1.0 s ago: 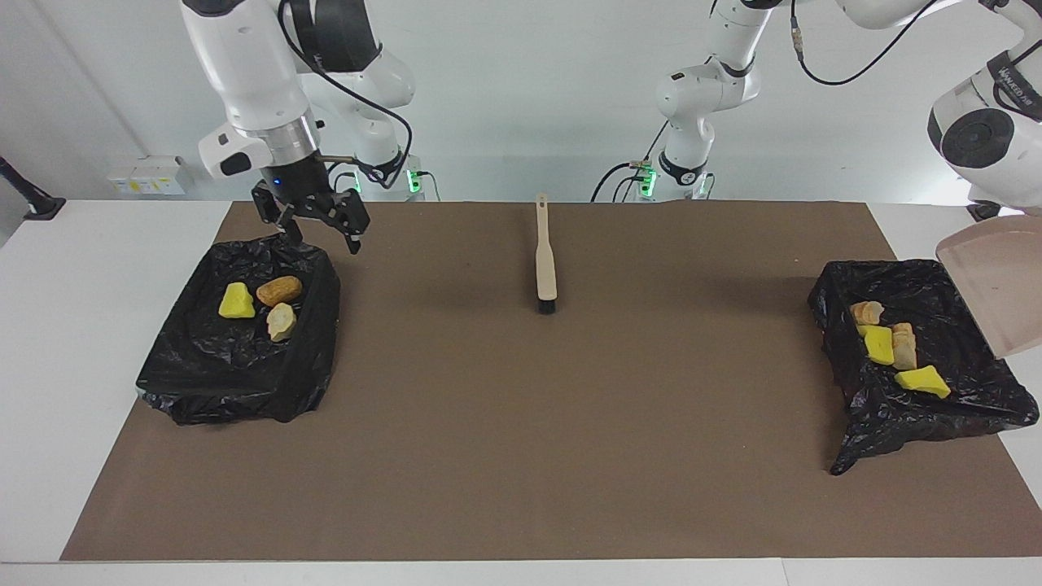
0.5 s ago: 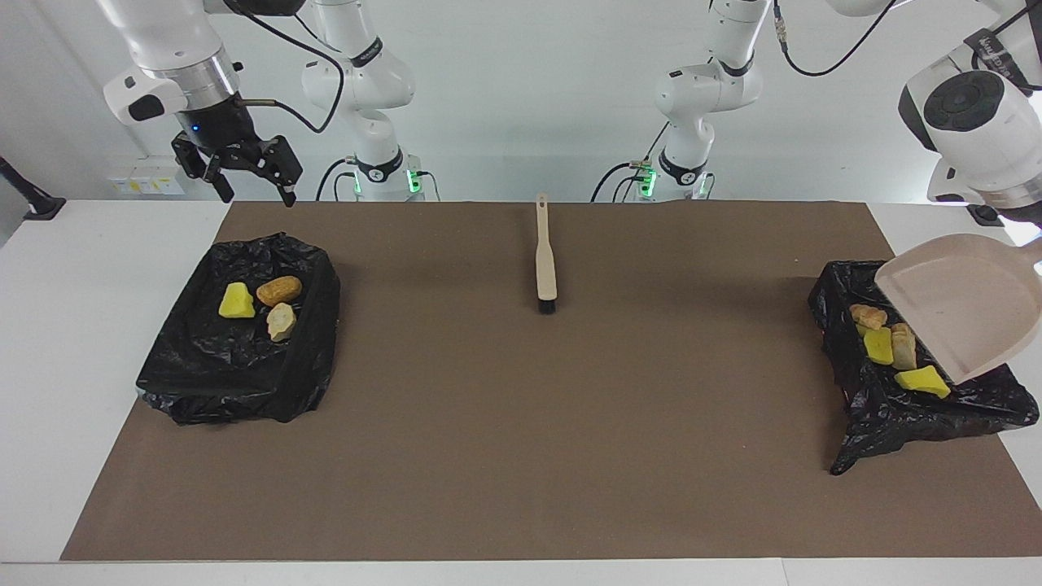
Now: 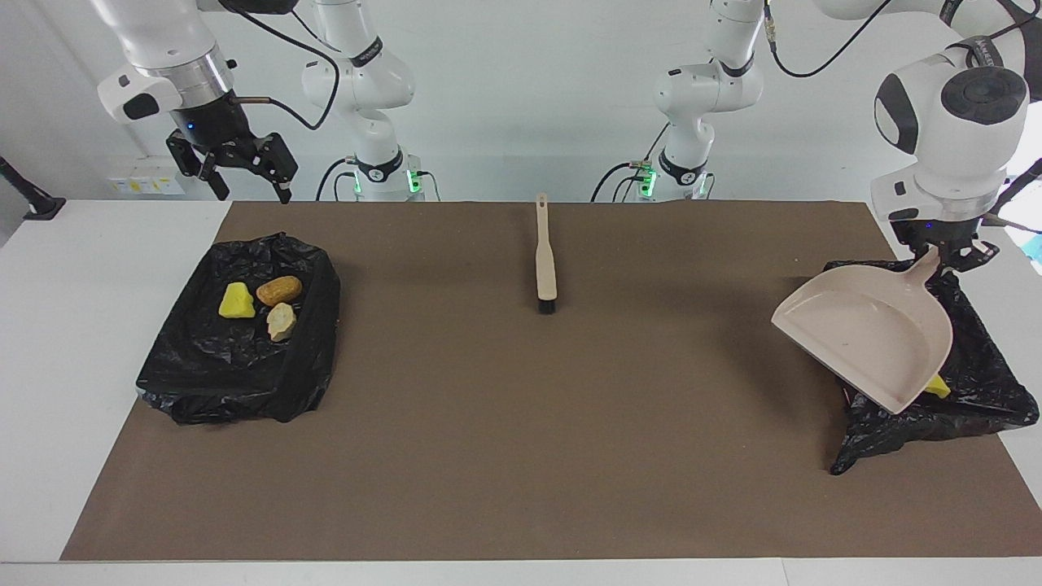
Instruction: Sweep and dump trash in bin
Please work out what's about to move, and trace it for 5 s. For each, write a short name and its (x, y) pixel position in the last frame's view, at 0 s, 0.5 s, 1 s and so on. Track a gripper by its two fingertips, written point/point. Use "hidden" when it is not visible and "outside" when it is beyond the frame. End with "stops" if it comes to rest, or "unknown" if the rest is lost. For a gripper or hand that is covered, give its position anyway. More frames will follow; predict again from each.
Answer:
beige plastic dustpan: (868, 330) (779, 352) (742, 360) (617, 381) (566, 404) stops
robot's left gripper: (917, 262)/(936, 271) (786, 280)/(804, 286) (652, 299)/(667, 302) (575, 326)/(590, 327) (550, 342)/(565, 341) (552, 345)/(598, 341) (631, 337)/(683, 334) (756, 288)/(814, 292) (844, 246)/(903, 250) (820, 233)/(876, 238) (822, 220)/(879, 226)

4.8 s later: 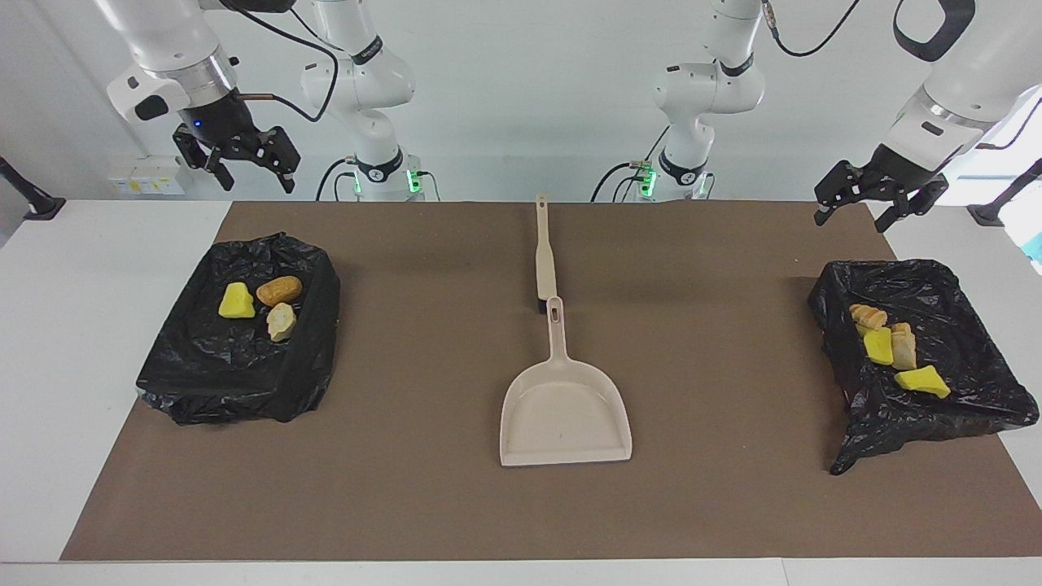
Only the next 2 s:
robot's left gripper: (822, 221)/(878, 227) (821, 220)/(877, 226) (808, 209)/(863, 216) stops

